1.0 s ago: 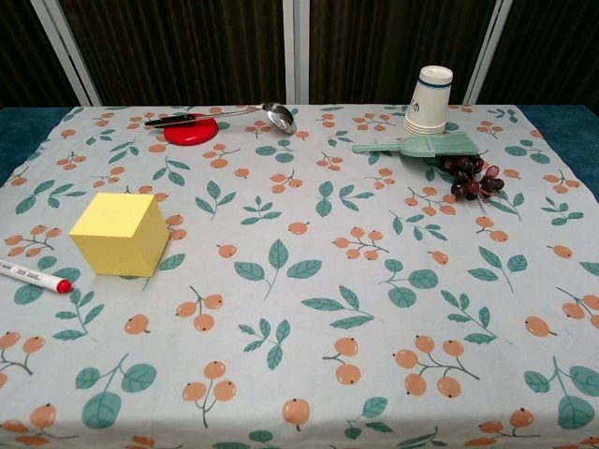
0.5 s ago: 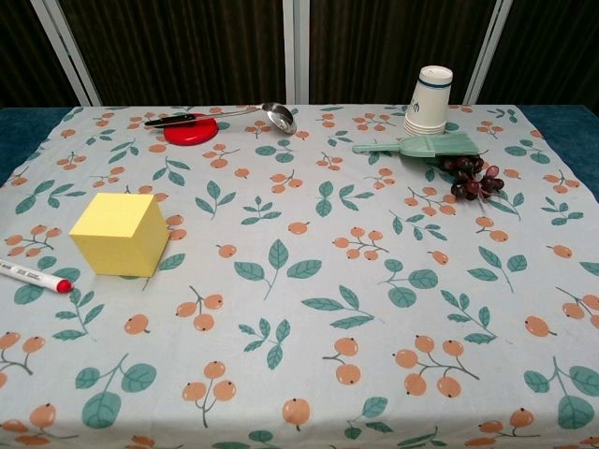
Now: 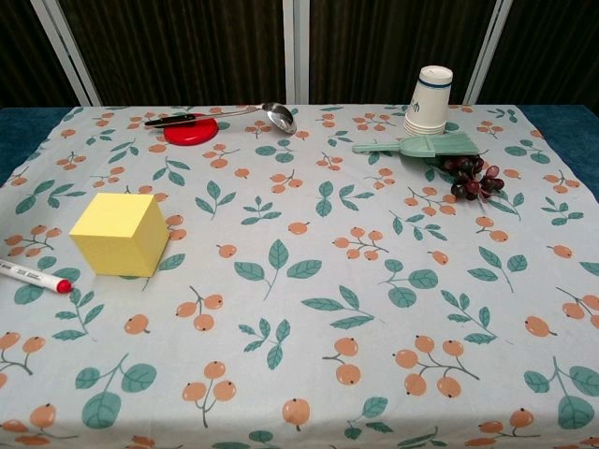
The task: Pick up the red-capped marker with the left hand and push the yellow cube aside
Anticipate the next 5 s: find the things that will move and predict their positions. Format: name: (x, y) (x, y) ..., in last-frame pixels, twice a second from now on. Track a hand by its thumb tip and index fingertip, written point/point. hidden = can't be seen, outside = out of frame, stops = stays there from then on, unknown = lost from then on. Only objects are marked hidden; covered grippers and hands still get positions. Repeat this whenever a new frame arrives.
red-capped white marker: (21, 273) (21, 273) (21, 273) (21, 273) (21, 273) (20, 273) (16, 276) (20, 263) (0, 238) (41, 233) (96, 235)
yellow cube: (121, 234) (121, 234) (121, 234) (121, 234) (121, 234) (121, 234) (121, 234) (121, 234) (121, 234) (129, 233) (174, 230)
left robot hand: outside (5, 274)/(32, 231) (13, 283)/(35, 248) (16, 283)/(32, 255) (18, 282)/(32, 259) (19, 282)/(31, 264) (20, 283)/(24, 268) (13, 274)/(15, 254) outside (39, 244)/(42, 225) (93, 244)/(96, 226)

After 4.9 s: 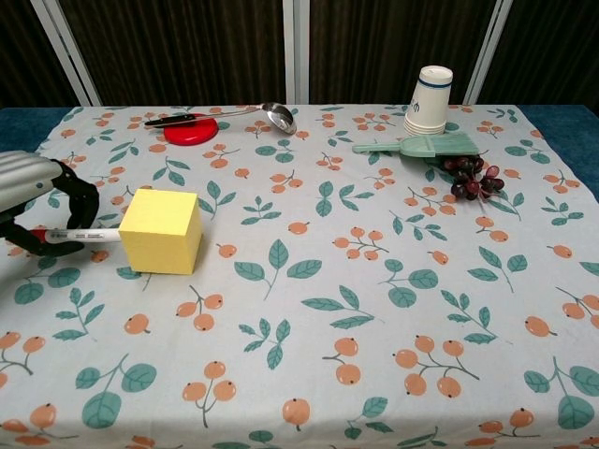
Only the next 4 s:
red-capped white marker: (83, 236) (148, 230) (139, 228) (165, 229) (218, 228) (258, 213) (283, 204) (210, 211) (183, 222)
yellow cube: (162, 231) (220, 228) (242, 227) (257, 225) (303, 220) (343, 208) (367, 200) stops
left robot hand: (81, 245)/(84, 227) (141, 240)/(144, 222) (144, 238)/(146, 220) (170, 239)/(172, 221) (221, 239)/(225, 220) (262, 224)/(266, 206) (287, 214)/(291, 196) (208, 220)/(214, 204) (134, 201)/(159, 162)

